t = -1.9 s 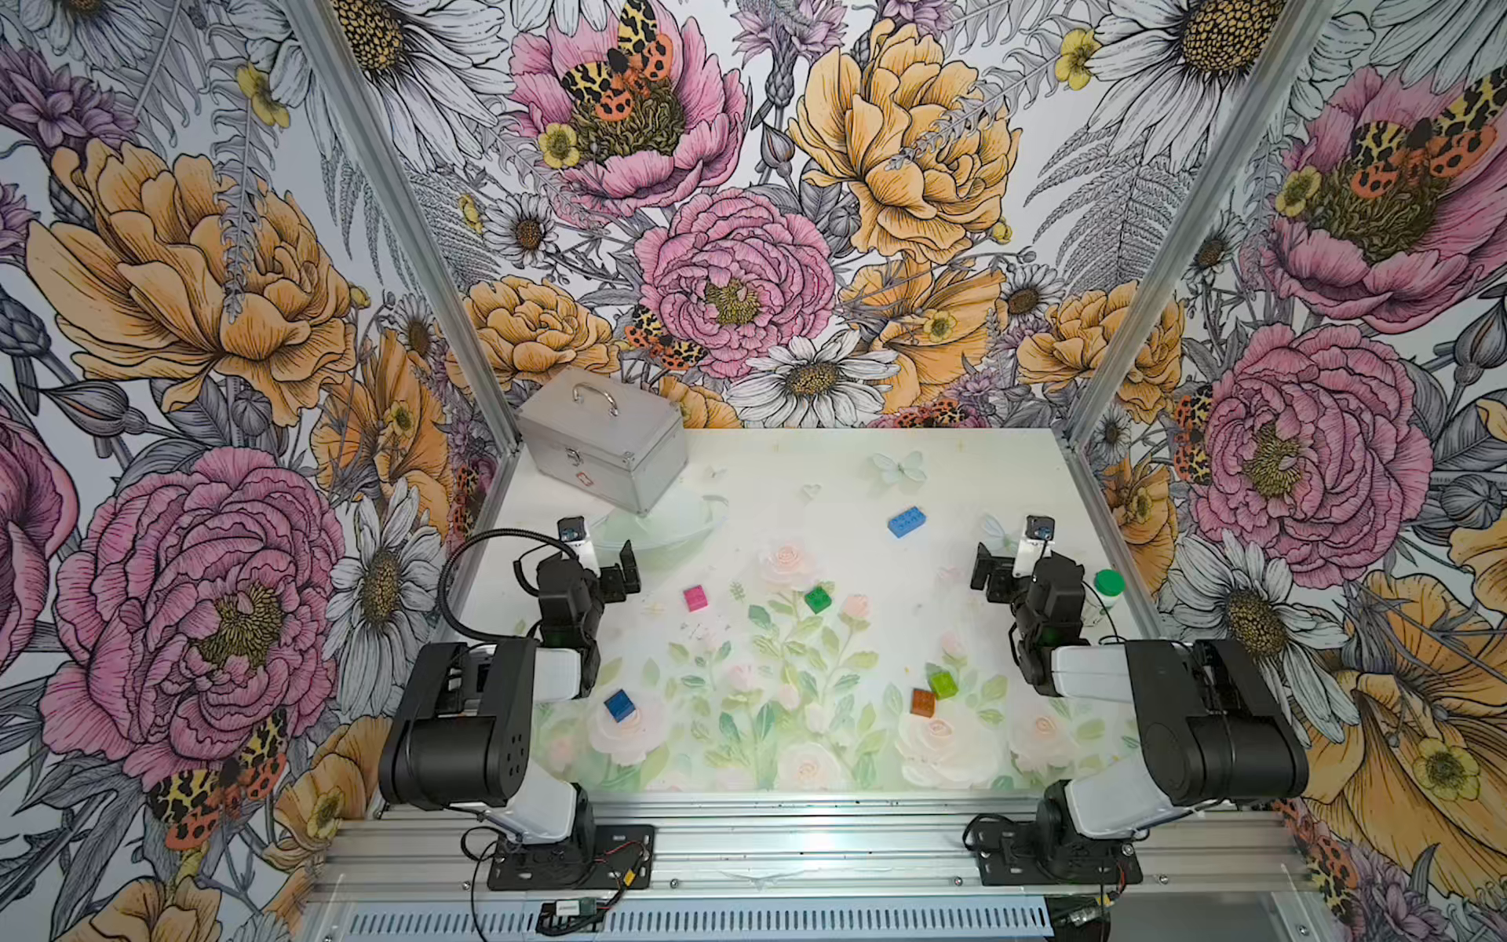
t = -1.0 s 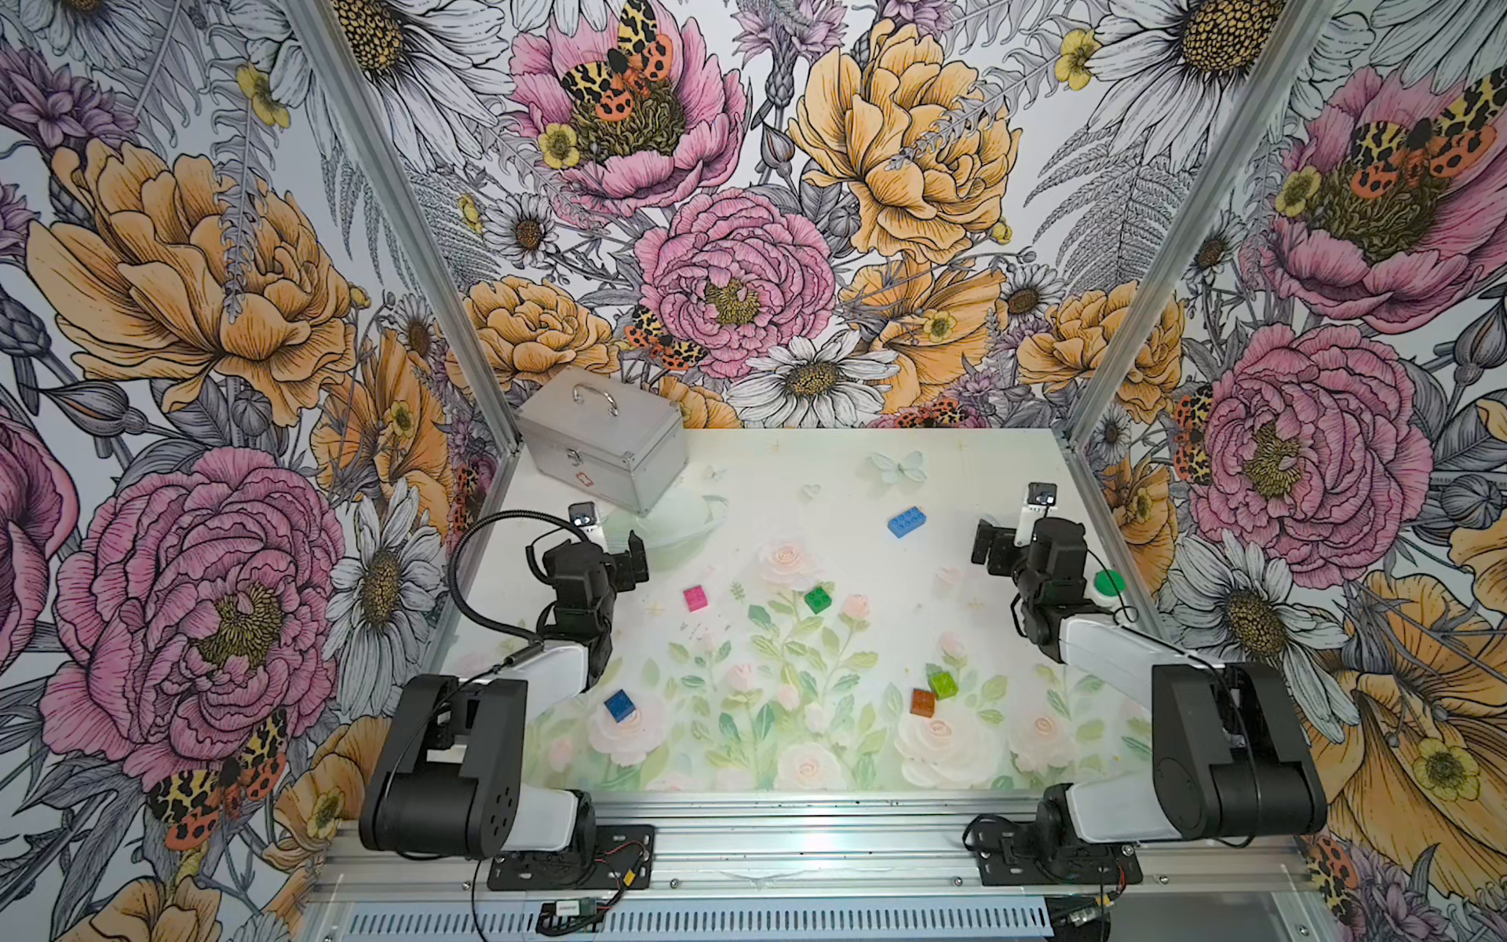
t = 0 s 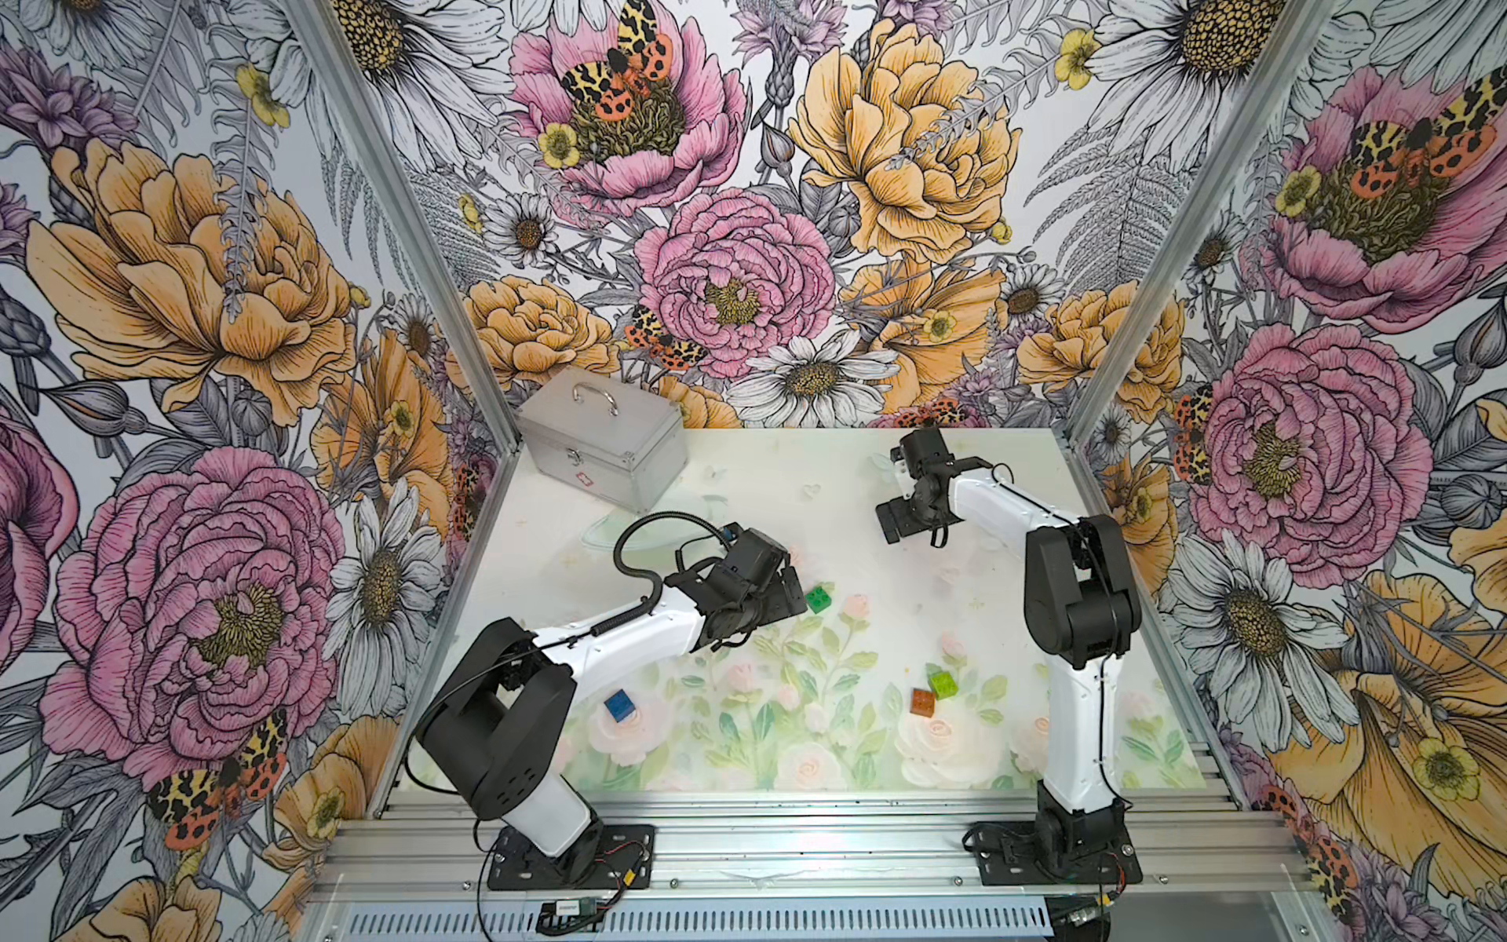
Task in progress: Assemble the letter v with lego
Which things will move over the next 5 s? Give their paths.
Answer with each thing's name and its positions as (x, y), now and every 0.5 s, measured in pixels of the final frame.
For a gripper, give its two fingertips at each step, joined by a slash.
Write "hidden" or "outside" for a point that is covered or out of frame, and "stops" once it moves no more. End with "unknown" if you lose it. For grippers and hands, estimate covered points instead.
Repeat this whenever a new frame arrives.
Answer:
robot's left gripper: (744, 610)/(798, 592) (766, 624)/(805, 612) (787, 604)/(821, 596) (784, 606)/(822, 598) (794, 610)/(836, 604) (773, 604)/(809, 599) (744, 617)/(787, 611) (645, 604)/(699, 577) (628, 625)/(679, 594) stops
robot's right gripper: (890, 529)/(939, 513) (883, 528)/(924, 512) (886, 530)/(921, 520) (895, 540)/(930, 535) (896, 542)/(931, 539) (896, 553)/(931, 550) (872, 547)/(908, 546) (795, 563)/(834, 563) (792, 571)/(830, 571) stops

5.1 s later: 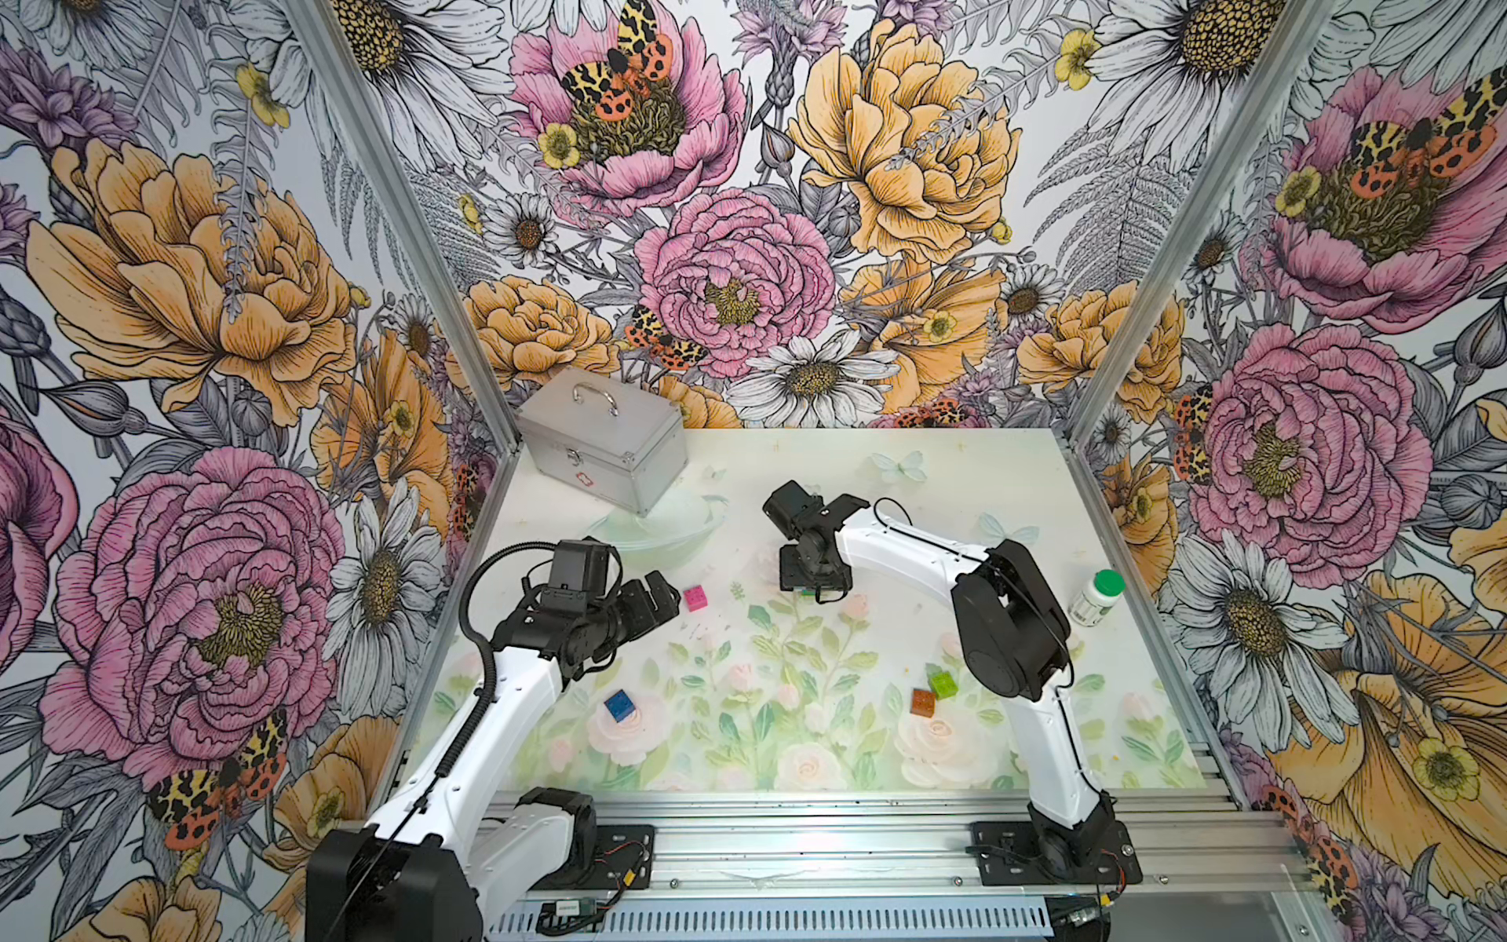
robot's left gripper: (627, 626)/(677, 596) (627, 629)/(677, 599) (627, 629)/(677, 599) (628, 630)/(678, 599) (627, 630)/(676, 598) (628, 630)/(677, 598) (631, 626)/(679, 594) (630, 628)/(679, 596) (659, 597)/(706, 575) (673, 589)/(710, 576) (678, 607)/(712, 597)
robot's right gripper: (793, 581)/(831, 580) (793, 582)/(831, 580) (794, 581)/(832, 580) (798, 581)/(835, 579) (798, 583)/(835, 580) (796, 584)/(833, 581) (799, 581)/(837, 579) (794, 587)/(845, 582) (843, 544)/(903, 543) (910, 582)/(973, 585) (914, 587)/(977, 591)

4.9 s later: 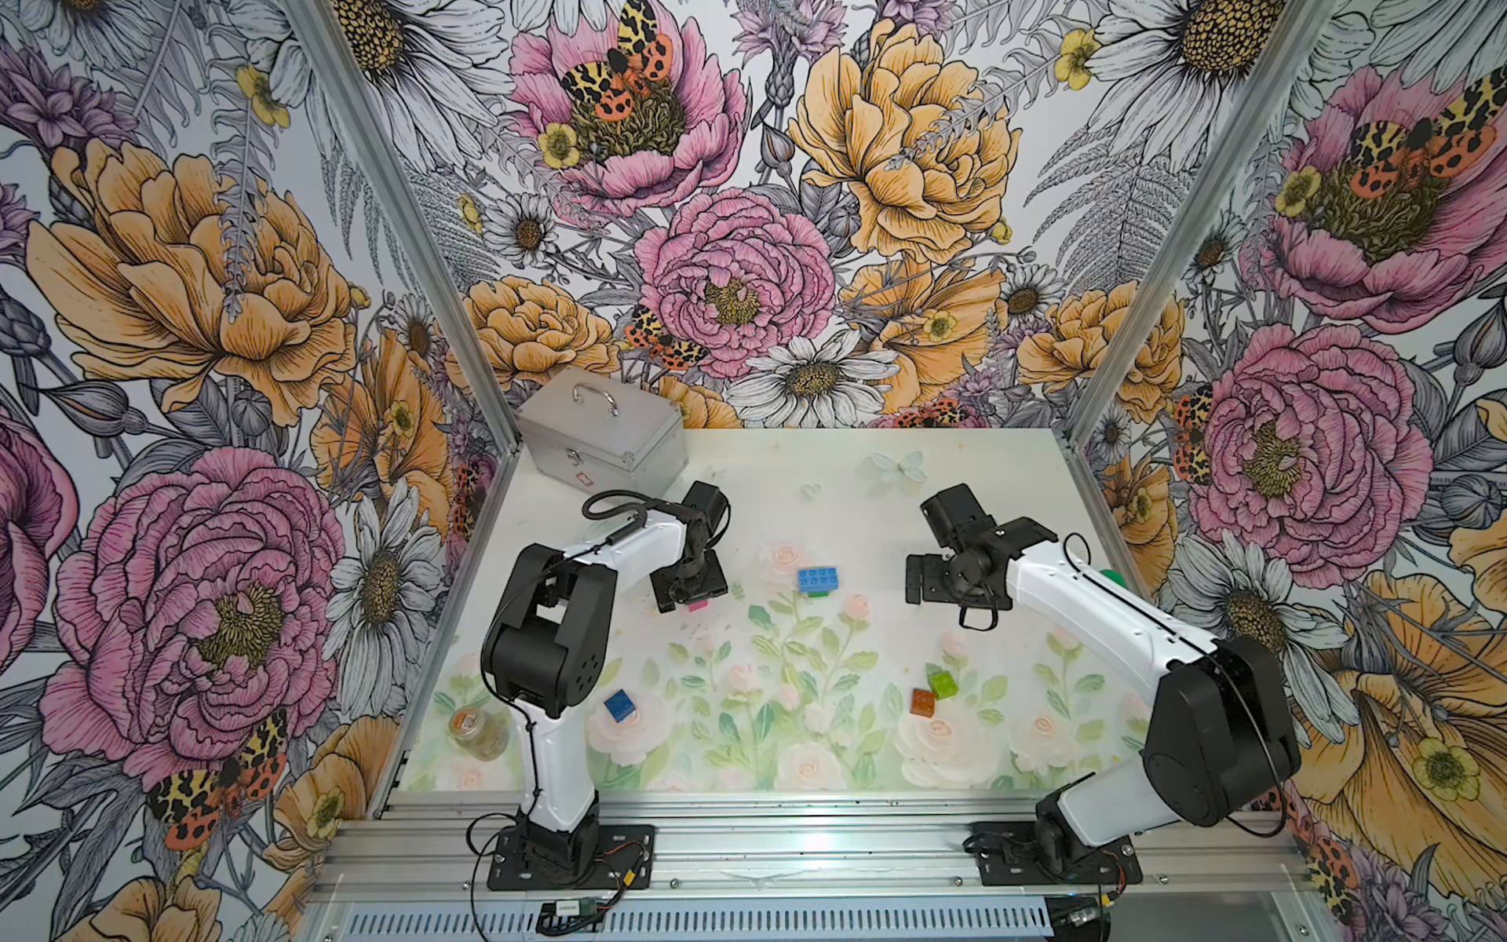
pink lego brick: (695, 598) (695, 598) hidden hidden hidden hidden hidden (789, 579) stops
robot's left gripper: (676, 606)/(712, 595) (684, 604)/(710, 597) (707, 597)/(726, 594) (739, 571)/(758, 569) (761, 570)/(780, 569) (767, 571)/(785, 570) (783, 580)/(802, 578) stops
robot's right gripper: (915, 588)/(978, 592) (912, 584)/(975, 589) (841, 566)/(885, 586) (825, 568)/(852, 590) (817, 571)/(842, 588) (813, 575)/(834, 587) stops

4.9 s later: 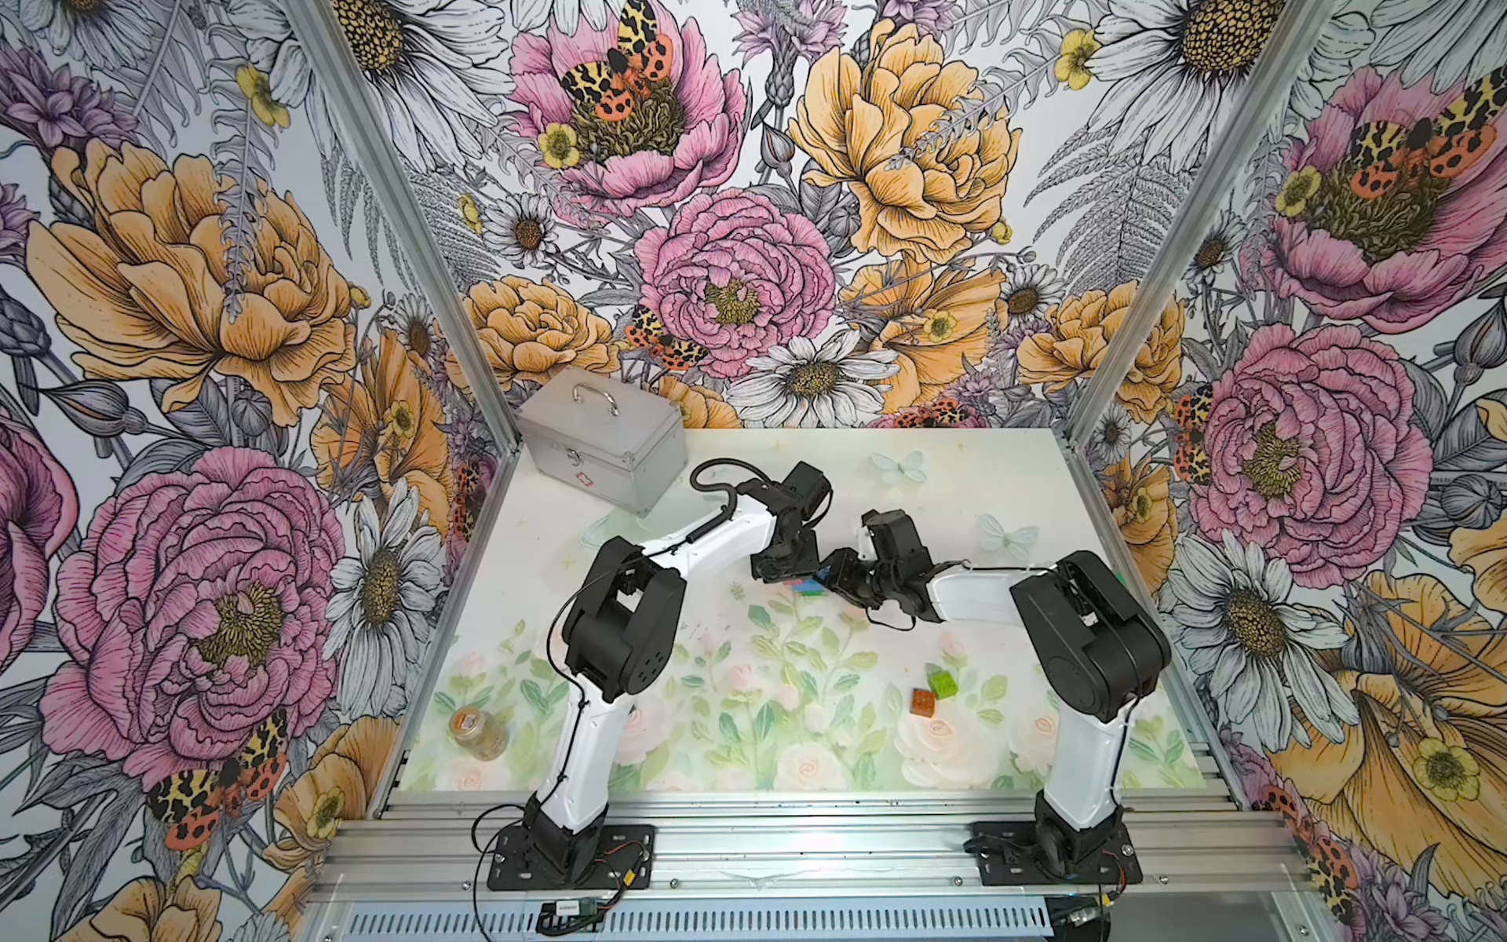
pink lego brick: (791, 572) (791, 570) (794, 572) (783, 565) (772, 558) (727, 609) (723, 623) (723, 623) (723, 622) (745, 594) (784, 551)
robot's left gripper: (783, 576)/(802, 573) (782, 575)/(801, 573) (783, 576)/(802, 575) (782, 575)/(801, 574) (763, 560)/(783, 557) (709, 625)/(729, 622) (713, 623)/(734, 619) (714, 621)/(734, 618) (712, 619)/(737, 615) (717, 617)/(736, 614) (778, 546)/(797, 542)

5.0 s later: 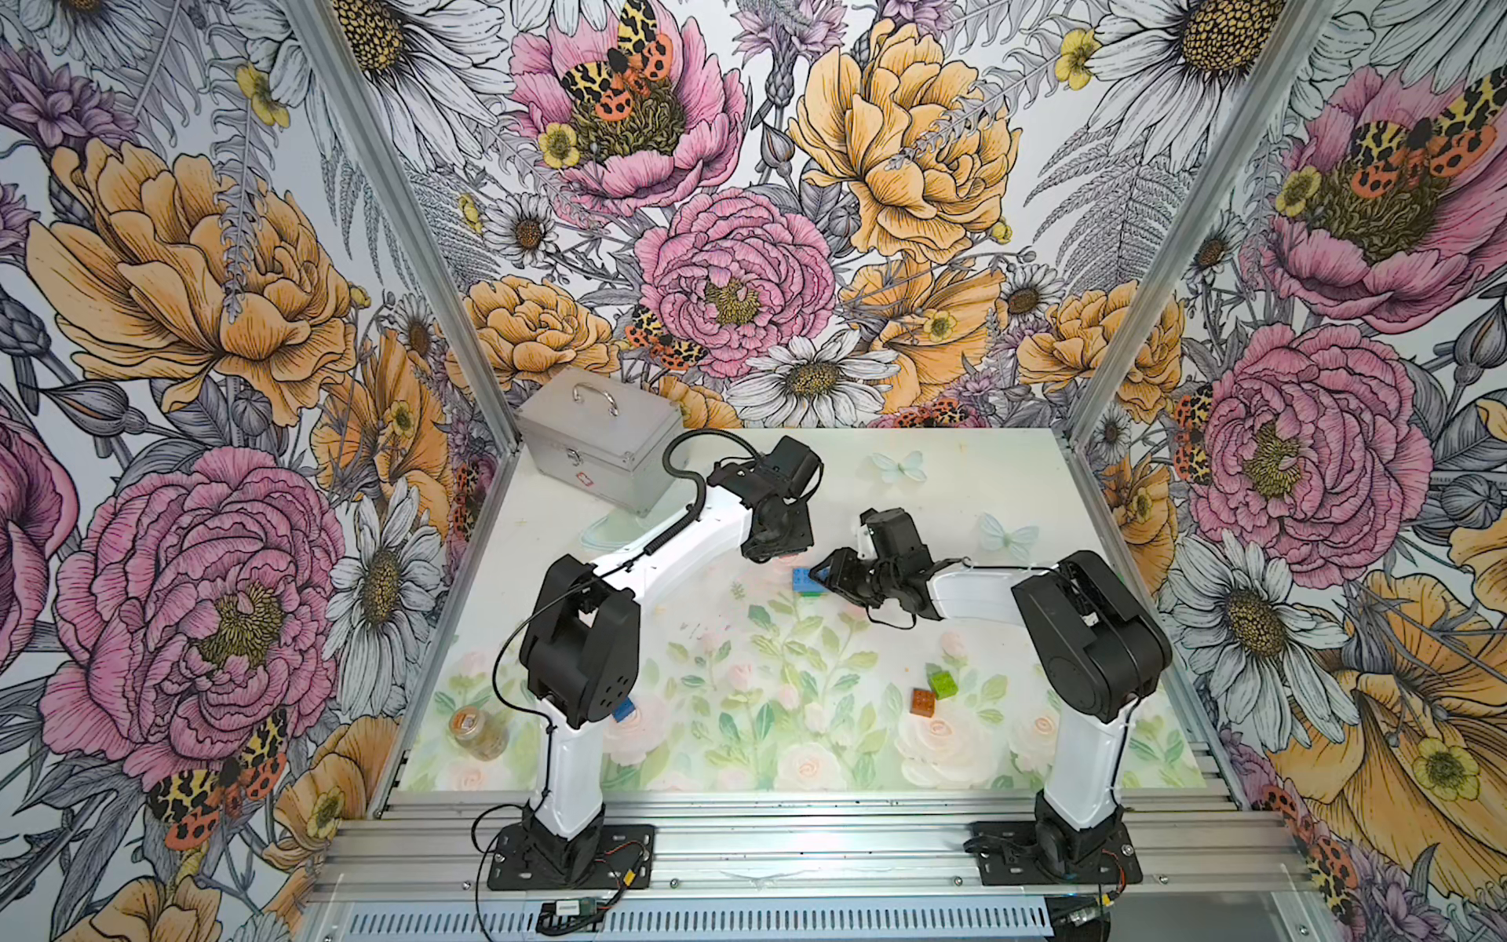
robot's left gripper: (778, 546)/(797, 542) (779, 575)/(798, 573) (784, 569)/(802, 567) (783, 571)/(802, 570) (785, 573)/(803, 572) (776, 567)/(818, 564) (740, 576)/(785, 547) (780, 583)/(804, 548) (794, 599)/(807, 568) (800, 589)/(806, 566) (802, 586)/(807, 567)
robot's right gripper: (812, 574)/(829, 584) (812, 574)/(828, 584) (812, 574)/(828, 584) (812, 575)/(828, 584) (812, 574)/(828, 584) (813, 575)/(829, 584) (815, 577)/(842, 592) (836, 574)/(879, 596) (861, 581)/(903, 604) (869, 590)/(908, 611) (888, 622)/(932, 644)

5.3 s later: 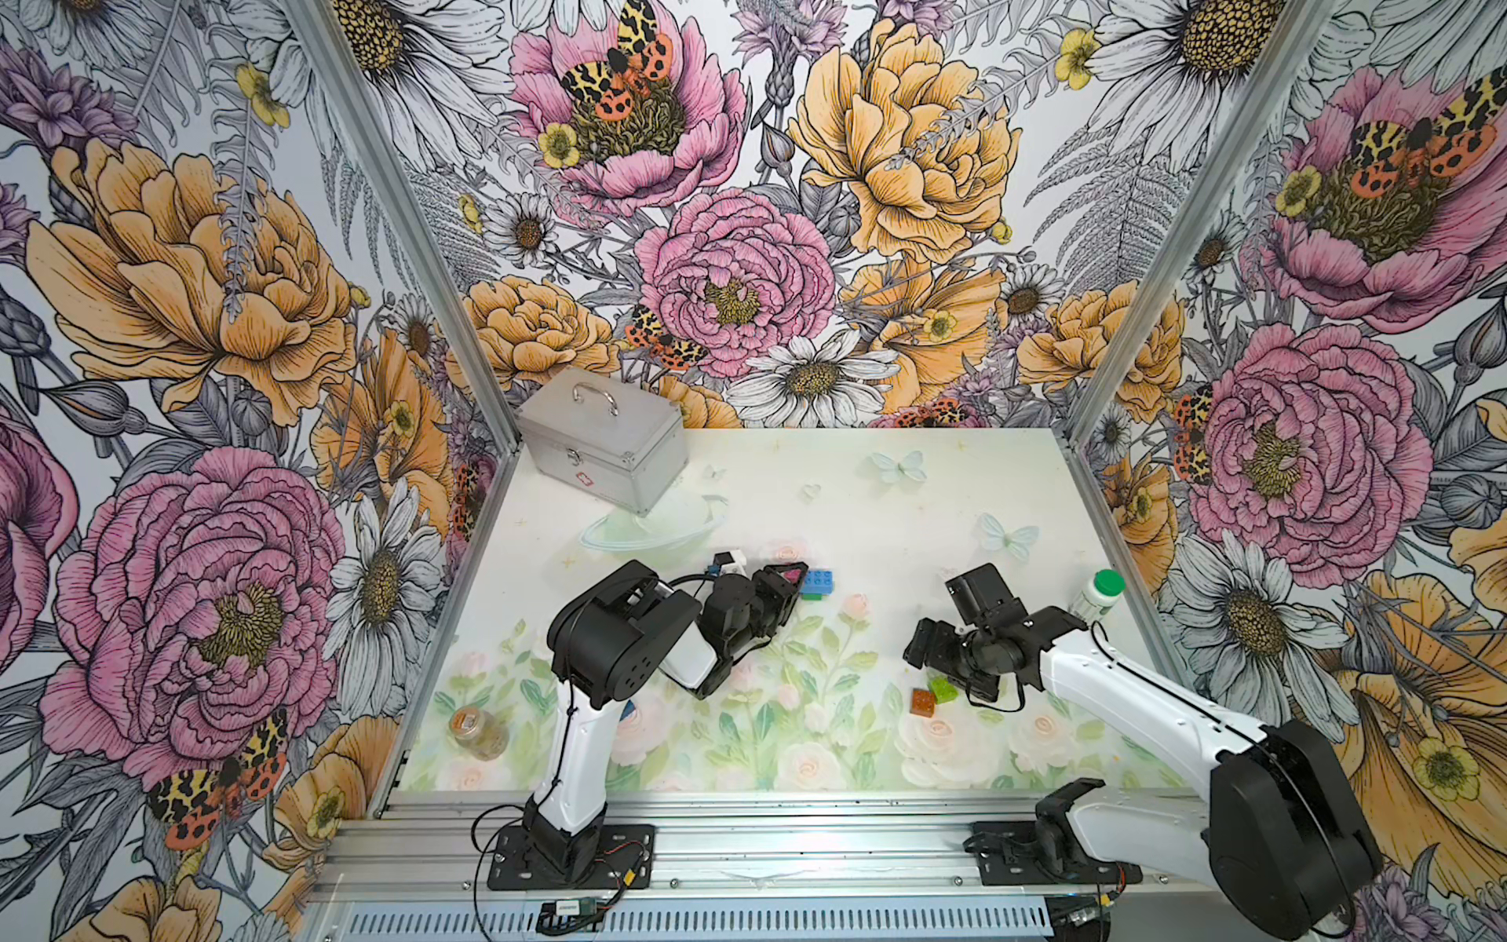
lime green lego brick: (944, 688) (947, 688) (947, 685) hidden hidden hidden hidden hidden (829, 582) stops
robot's right gripper: (906, 656)/(955, 679) (936, 684)/(972, 697) (936, 682)/(968, 690) (937, 681)/(958, 686) (877, 588)/(896, 592) (832, 582)/(850, 585) (824, 579)/(842, 582) stops

